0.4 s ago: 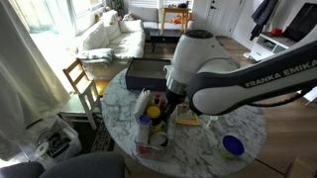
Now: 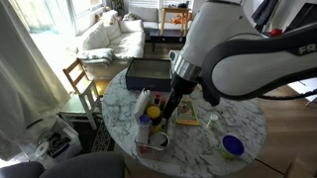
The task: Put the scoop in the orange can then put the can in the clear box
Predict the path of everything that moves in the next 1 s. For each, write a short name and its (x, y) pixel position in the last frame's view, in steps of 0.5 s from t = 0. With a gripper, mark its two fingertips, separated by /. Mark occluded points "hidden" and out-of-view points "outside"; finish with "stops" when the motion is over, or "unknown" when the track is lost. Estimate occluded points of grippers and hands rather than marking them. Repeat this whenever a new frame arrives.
gripper: (174, 102)/(166, 117) (188, 102)/(179, 114) (197, 102)/(186, 109)

